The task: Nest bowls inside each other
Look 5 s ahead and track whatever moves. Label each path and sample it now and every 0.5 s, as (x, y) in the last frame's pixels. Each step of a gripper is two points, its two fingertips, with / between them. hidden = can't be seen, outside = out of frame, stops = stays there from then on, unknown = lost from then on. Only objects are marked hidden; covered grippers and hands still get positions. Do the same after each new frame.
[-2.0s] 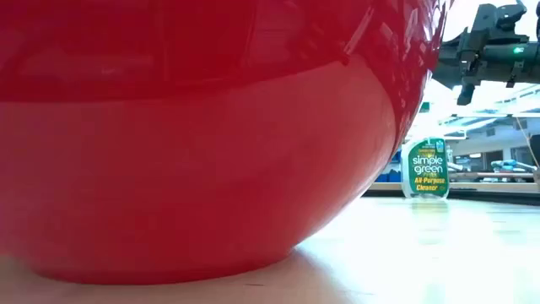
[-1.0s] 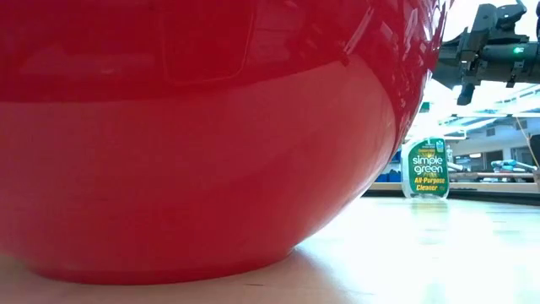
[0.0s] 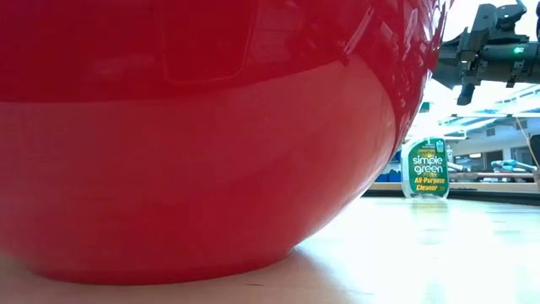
right gripper: (405, 68)/(408, 66) (405, 68)/(408, 66) (405, 52)/(409, 51) (384, 49)/(389, 47) (367, 46)/(373, 45) outside outside outside outside outside outside

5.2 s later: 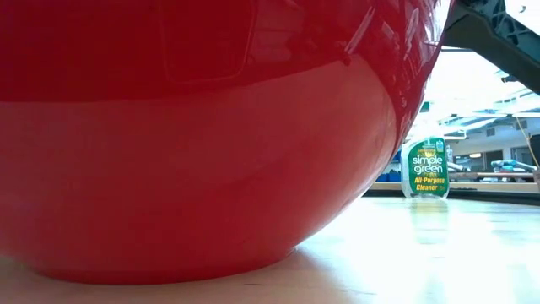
large red bowl: (176, 120) (180, 120) (181, 120) (181, 120) (181, 120) (181, 120) (185, 120) (194, 120) (202, 120) (205, 120) (208, 120)

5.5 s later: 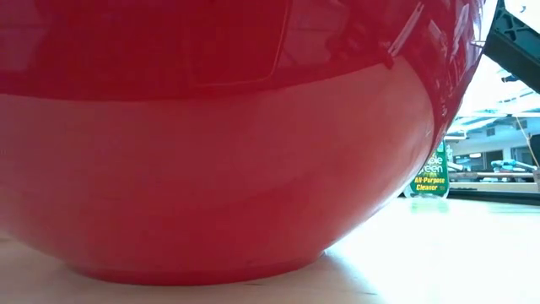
large red bowl: (211, 120) (219, 120) (277, 121) (397, 128) (397, 128) (397, 128) (397, 128) (390, 132) (382, 135) (388, 132) (394, 129)
orange bowl: hidden hidden (15, 162) (40, 145) (37, 148) (46, 107) (105, 1) hidden hidden hidden hidden
right gripper: outside outside outside (121, 125)/(133, 137) (114, 125)/(127, 137) (101, 108)/(116, 123) outside outside outside outside outside

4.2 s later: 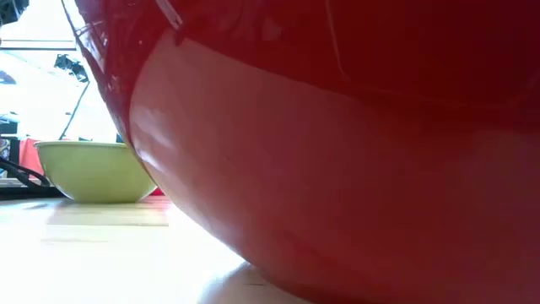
large red bowl: (380, 137) (391, 130) stops
lime green bowl: (104, 171) (104, 171) (104, 171) (104, 171) (104, 171) (104, 171) (104, 171) (101, 168) (101, 166) (102, 161) (103, 157)
left gripper: outside outside outside (41, 24)/(68, 30) (62, 60)/(85, 64) (84, 96)/(102, 98) (100, 123)/(113, 126) (99, 123)/(112, 126) (96, 119)/(110, 122) (89, 120)/(105, 123) (95, 89)/(112, 93)

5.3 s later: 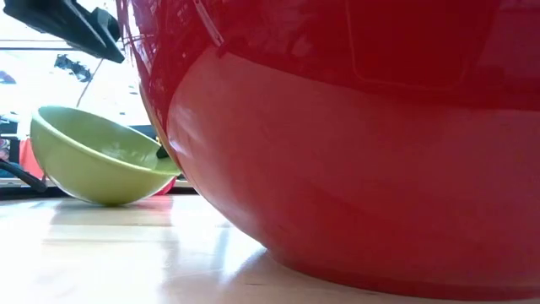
large red bowl: (395, 128) (395, 128) (395, 128) (395, 128) (395, 128) (400, 126) (406, 123) (410, 122) stops
lime green bowl: (102, 156) (95, 155) (136, 93) (186, 68) hidden hidden hidden hidden hidden hidden hidden
left gripper: (105, 56)/(121, 61) (82, 35)/(86, 34) (76, 20)/(81, 19) (74, 23)/(80, 22) (73, 27)/(79, 26) (74, 33)/(79, 32) (89, 46)/(95, 44) (114, 63)/(119, 59) (113, 64)/(118, 61) (112, 65)/(118, 62) (107, 90)/(111, 87)
right gripper: (158, 155)/(170, 165) (150, 127)/(163, 140) (163, 93)/(173, 105) outside outside outside outside outside outside outside outside

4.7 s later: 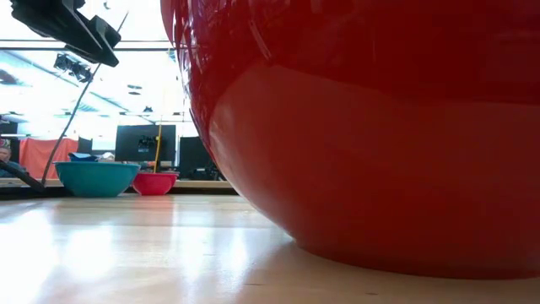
teal bowl: (97, 178) (97, 178) (97, 178) (97, 178) (97, 178) (97, 178) (100, 178) (88, 174) (105, 151) (141, 113) (171, 72)
left gripper: (112, 66)/(117, 63) (103, 106)/(107, 103) (93, 147)/(97, 144) (95, 142)/(98, 140) (98, 152)/(101, 150) (99, 168)/(101, 165) (99, 179)/(101, 175) (84, 174)/(87, 170) (92, 148)/(97, 144) (117, 110)/(123, 105) (144, 72)/(149, 66)

